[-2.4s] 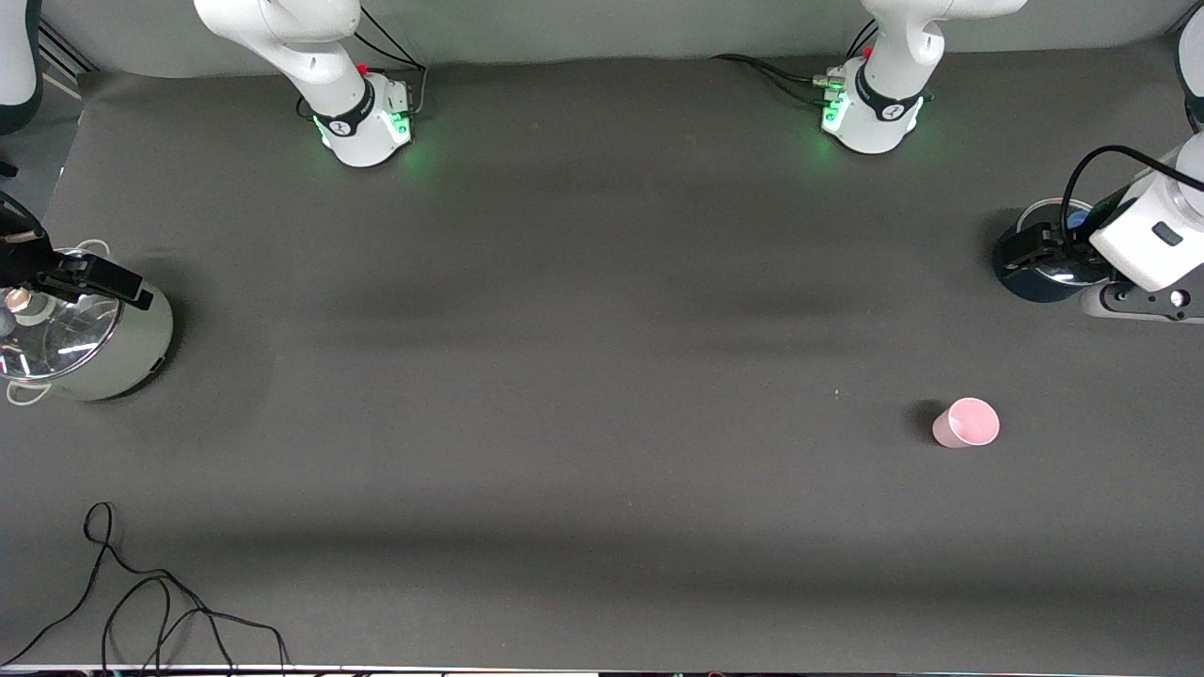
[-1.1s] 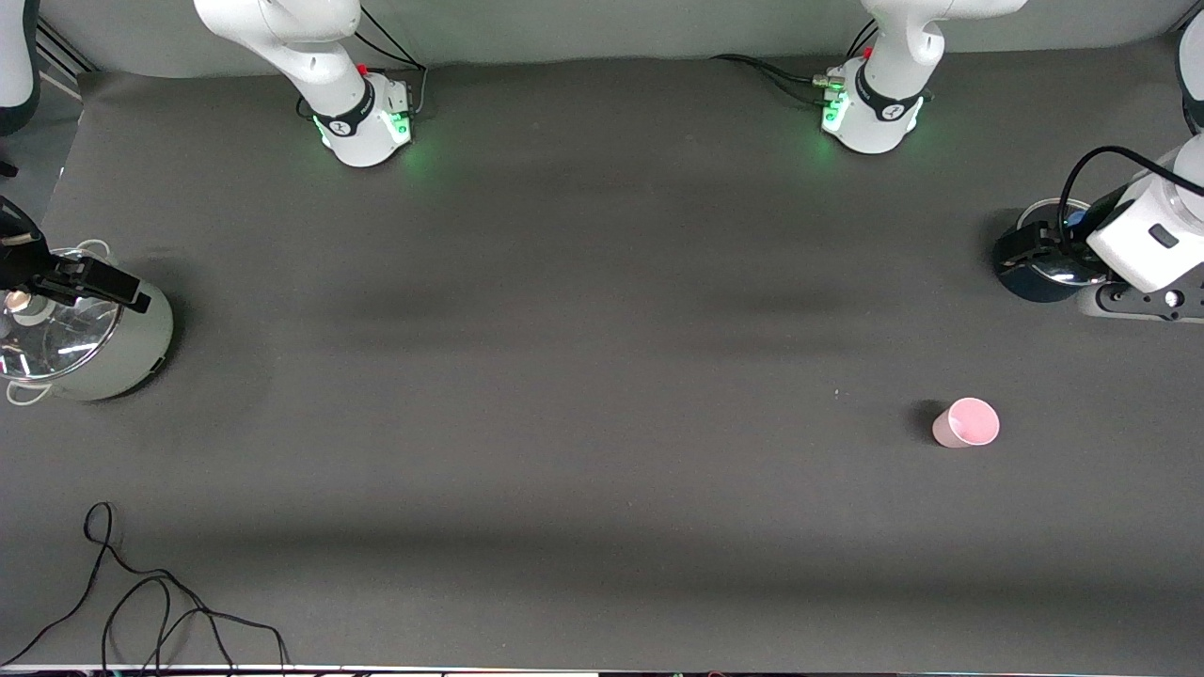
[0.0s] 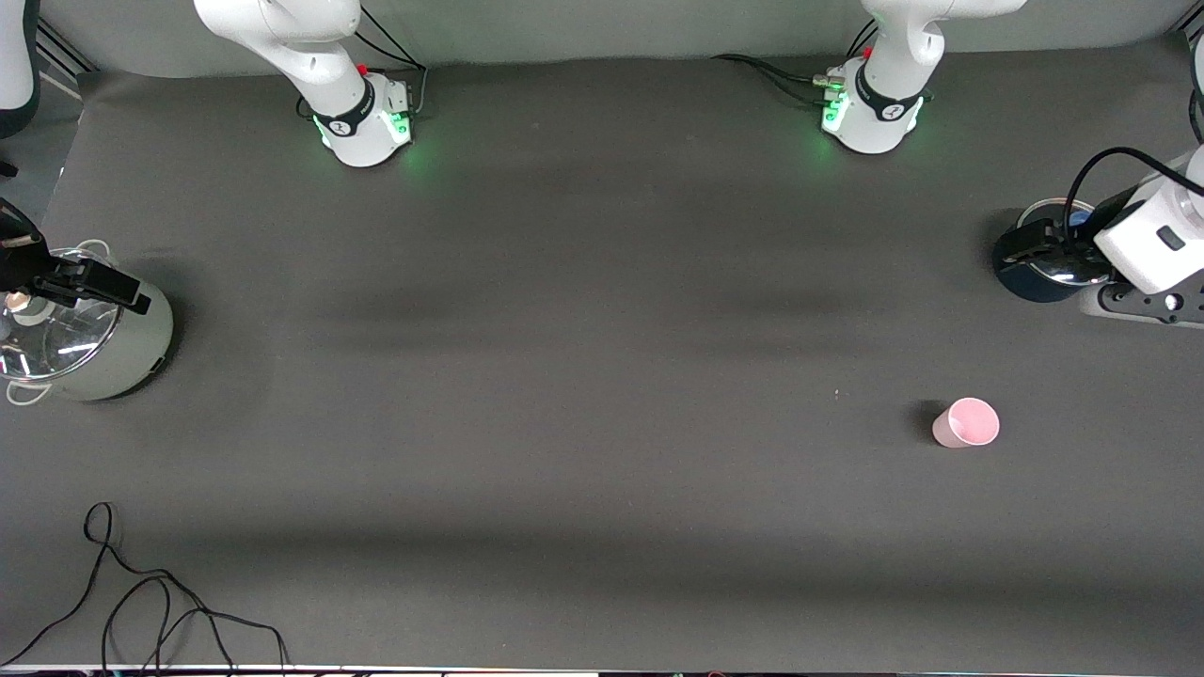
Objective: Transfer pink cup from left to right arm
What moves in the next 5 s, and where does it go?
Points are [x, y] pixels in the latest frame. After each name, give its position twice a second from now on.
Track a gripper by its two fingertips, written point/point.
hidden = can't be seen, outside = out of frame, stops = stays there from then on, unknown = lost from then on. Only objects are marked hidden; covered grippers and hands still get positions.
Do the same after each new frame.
pink cup: [967, 423] [967, 423] [967, 423] [967, 423] [967, 423] [967, 423] [967, 423] [966, 424] [948, 439] [909, 471] [832, 501]
robot's left gripper: [1004, 263]/[1079, 272] [1021, 270]/[1097, 281] [1082, 289]/[1152, 319] [1094, 344]/[1141, 394] [1046, 368]/[1067, 421] [1000, 383]/[1014, 434] [971, 396]/[983, 447] [964, 400]/[976, 449] [962, 412]/[972, 450] [926, 442]/[936, 483] [821, 486]/[837, 529]

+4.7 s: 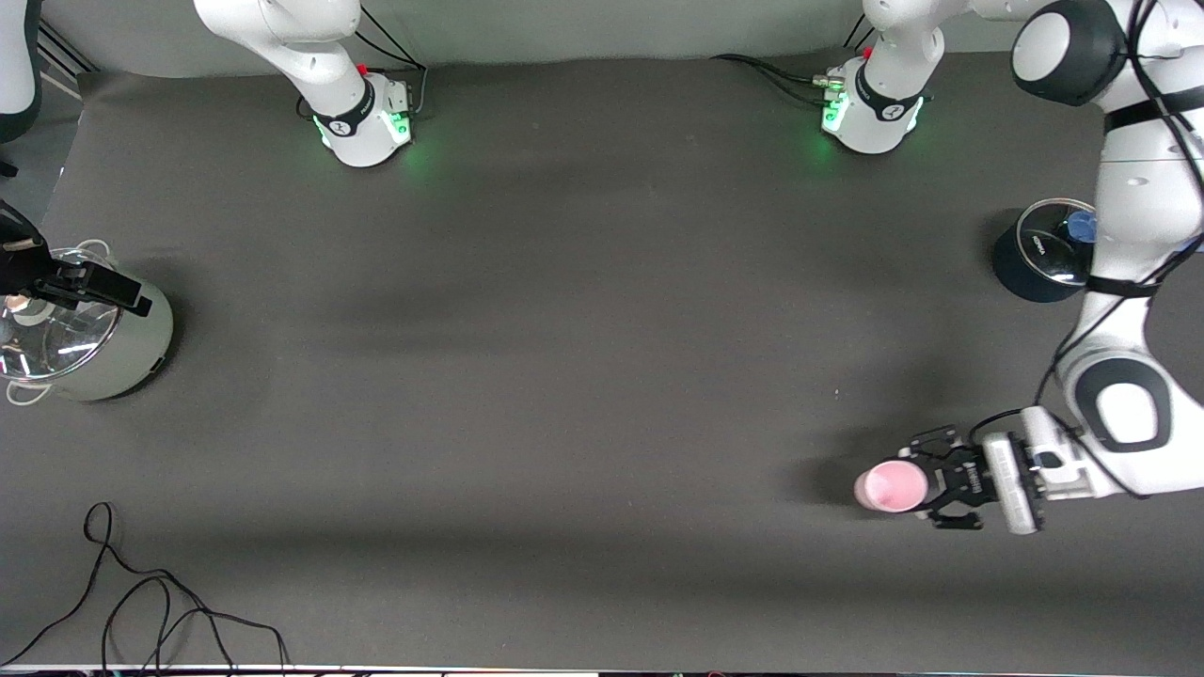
pink cup: [890, 487] [776, 515] [666, 495] [559, 470] [495, 424] [457, 392] stops
robot's left gripper: [881, 466]/[893, 510] [767, 495]/[785, 539] [654, 493]/[680, 535] [549, 453]/[579, 493] [486, 406]/[511, 445] [451, 372]/[475, 410] stops
robot's right gripper: [80, 302]/[145, 309] [77, 305]/[143, 312] [79, 309]/[145, 315] [92, 311]/[159, 315] [137, 316]/[206, 317] [181, 341]/[252, 339] [236, 334]/[307, 331] [317, 334]/[386, 339] [352, 371]/[418, 377] [378, 391]/[442, 396] [388, 390]/[451, 395]

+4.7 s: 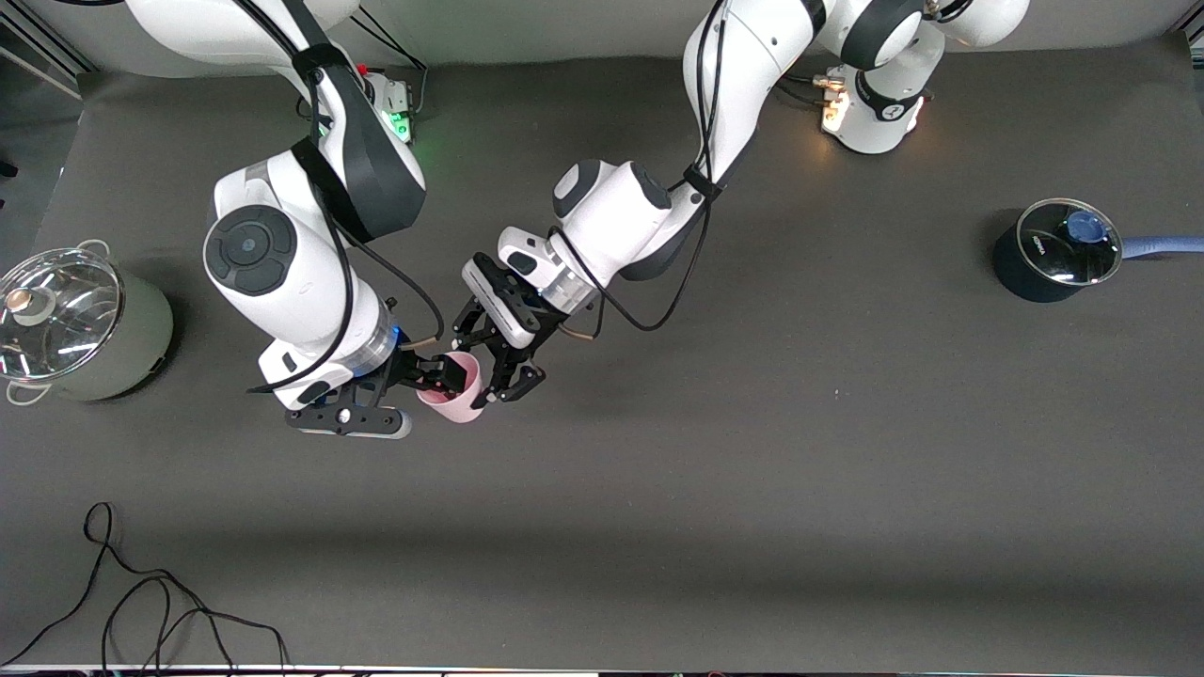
pink cup: [451, 385] [451, 386] [450, 387] [445, 392] [433, 397] [377, 395] [279, 389] [213, 391] [188, 406] [178, 423] [202, 443]
robot's left gripper: [447, 369]/[472, 406] [447, 369]/[472, 406] [445, 368]/[470, 405] [446, 370]/[469, 404] [445, 360]/[478, 410] [491, 412]/[527, 462] [581, 458]/[617, 517] [766, 458]/[793, 530] [888, 423]/[903, 494] [952, 408]/[967, 462] [977, 388]/[1013, 430]
robot's right gripper: [386, 388]/[450, 393] [398, 394]/[448, 397] [420, 397]/[433, 398] [421, 397]/[428, 398] [414, 400]/[416, 400] [358, 399]/[361, 399] [252, 396]/[255, 396] [152, 378]/[154, 378] [121, 392]/[124, 391] [161, 440]/[163, 440] [194, 468]/[195, 468]

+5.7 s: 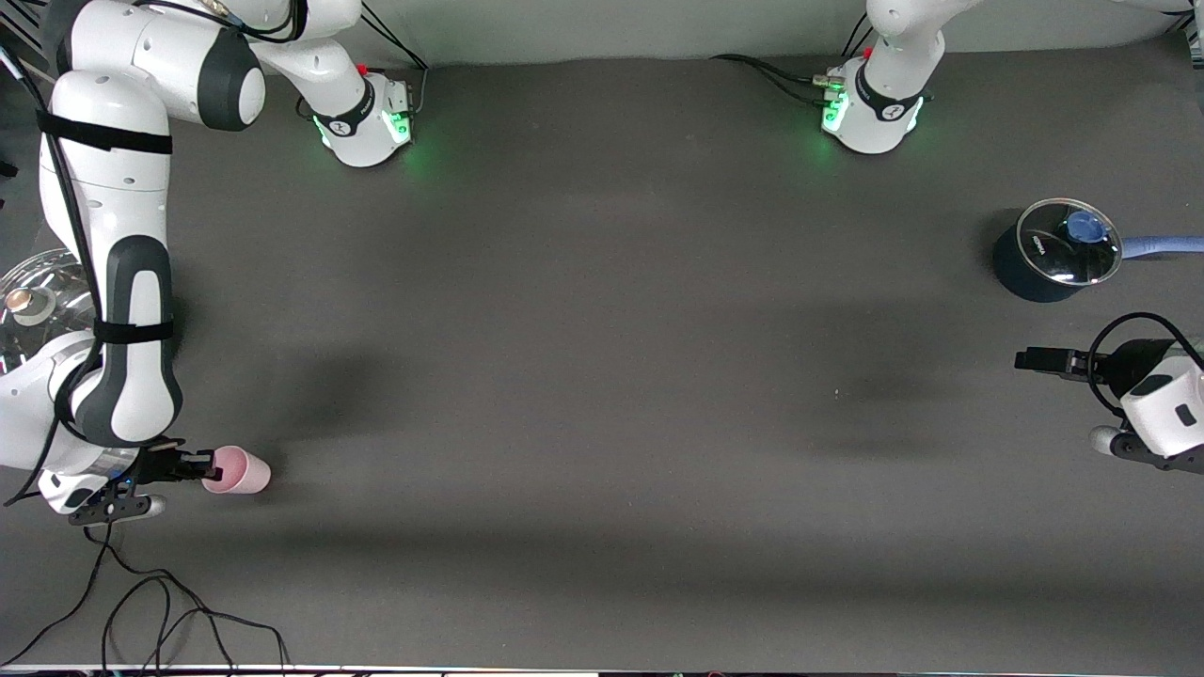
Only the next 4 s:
robot's left gripper: [1022, 359]/[1083, 371] [1030, 338]/[1094, 348] [1034, 338]/[1100, 348] [1010, 340]/[1083, 347] [997, 343]/[1077, 351] [1013, 319]/[1096, 328] [1039, 278]/[1130, 289] [1023, 258]/[1109, 274] [1005, 240]/[1091, 256]
robot's right gripper: [214, 474]/[219, 473] [182, 469]/[223, 463] [93, 397]/[160, 384] [110, 326]/[179, 320] [97, 319]/[165, 313] [82, 311]/[152, 308] stops

